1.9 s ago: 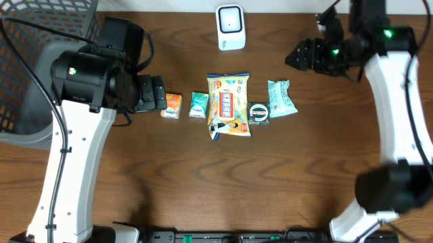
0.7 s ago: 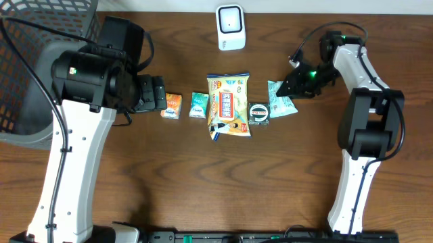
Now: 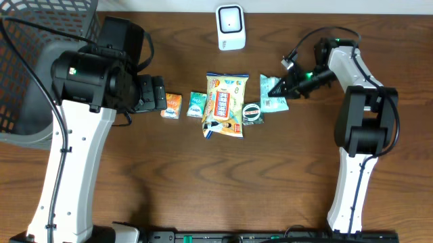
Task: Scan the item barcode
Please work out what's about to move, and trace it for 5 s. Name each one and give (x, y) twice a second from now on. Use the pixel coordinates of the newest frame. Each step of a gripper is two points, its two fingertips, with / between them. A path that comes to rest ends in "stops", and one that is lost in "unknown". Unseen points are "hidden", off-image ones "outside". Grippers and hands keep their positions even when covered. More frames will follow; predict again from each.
light teal wipes packet: (273, 94) (268, 61) (236, 50) (223, 45) (217, 46) (224, 43) (238, 44) (242, 52) (247, 56) stops
robot's right gripper: (271, 96)/(271, 96) (269, 61)/(269, 61) (230, 52)/(230, 52) (223, 50)/(223, 50) (212, 53)/(212, 53) (219, 49)/(219, 49) (236, 51)/(236, 51) (238, 52)/(238, 52) (248, 66)/(248, 66) (244, 63)/(244, 63) (243, 64)/(243, 64)

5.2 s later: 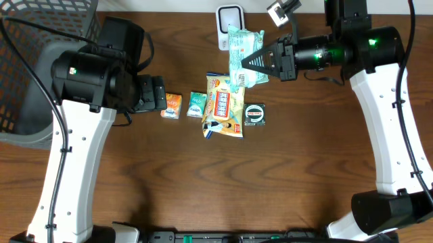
light teal wipes packet: (247, 58) (252, 58) (295, 78) hidden (290, 104) (290, 104) (290, 104) (290, 104) (290, 104) (283, 95) (254, 48)
robot's right gripper: (244, 63)/(244, 63) (251, 63)/(251, 63) (297, 71)/(297, 71) (300, 90)/(300, 90) (288, 107)/(300, 102) (288, 78)/(323, 71) (305, 80)/(324, 79) (290, 99)/(306, 97) (286, 108)/(300, 105) (284, 102)/(285, 101) (252, 28)/(253, 28)

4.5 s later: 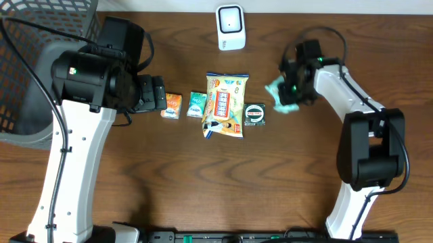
light teal wipes packet: (282, 94) (252, 44) (232, 11) (286, 13) (349, 41) (405, 84) (418, 91) (424, 95) stops
robot's right gripper: (283, 98)/(283, 98) (251, 24)/(252, 24) (228, 20)/(229, 20) (251, 13)/(252, 13) (374, 44)/(376, 44) (408, 85)/(429, 88) (350, 57)/(369, 62) (261, 96)/(290, 95) (244, 111)/(273, 110) (244, 115)/(271, 115) (248, 121)/(266, 121)

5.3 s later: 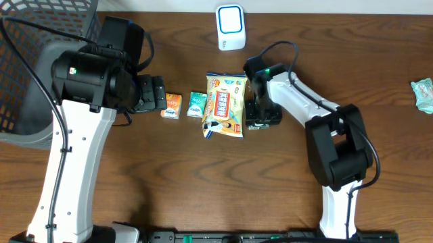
dark green box with round white logo: (257, 117) (252, 111) (243, 93) (242, 89) (241, 87) (242, 75) (239, 52) (235, 27) (237, 13) (310, 22) (370, 54)
robot's right gripper: (250, 125)/(266, 125) (243, 111)/(254, 119) (240, 85)/(242, 101) (240, 82)/(242, 100) (232, 89)/(237, 103) (232, 82)/(244, 88) (231, 36)/(246, 39) (225, 14)/(240, 16) (227, 11)/(243, 12) (306, 13)/(322, 18) (386, 59)/(401, 68)

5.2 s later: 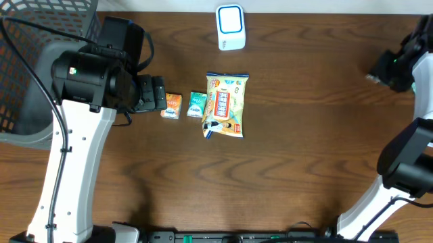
dark green box with round white logo: (379, 72) (305, 97) (272, 105) (273, 105) (273, 105) (272, 108) (269, 113) (267, 117) stops
robot's right gripper: (368, 74)/(383, 83) (293, 99)/(306, 105) (263, 109)/(283, 112) (275, 80)/(292, 83) (281, 88)/(282, 88) (281, 111)/(281, 111) (272, 109)/(294, 113) (265, 118)/(283, 120) (267, 115)/(284, 119) (259, 106)/(280, 121) (258, 111)/(277, 128)

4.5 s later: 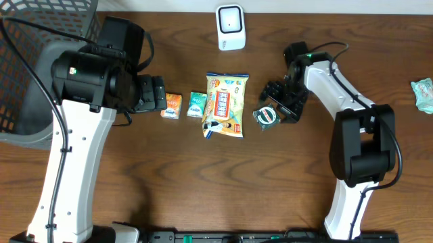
dark green box with round white logo: (267, 117) (267, 118) (265, 120) (261, 120) (259, 119) (258, 119) (258, 119) (256, 105) (249, 70) (242, 34) (227, 9)
robot's right gripper: (259, 106)/(280, 121) (258, 111)/(277, 128) (263, 114)/(275, 125) (257, 109)/(270, 117) (245, 114)/(271, 123) (247, 110)/(273, 121) (249, 113)/(270, 121) (253, 117)/(270, 123) (248, 93)/(264, 95) (237, 35)/(254, 35) (222, 7)/(238, 8)

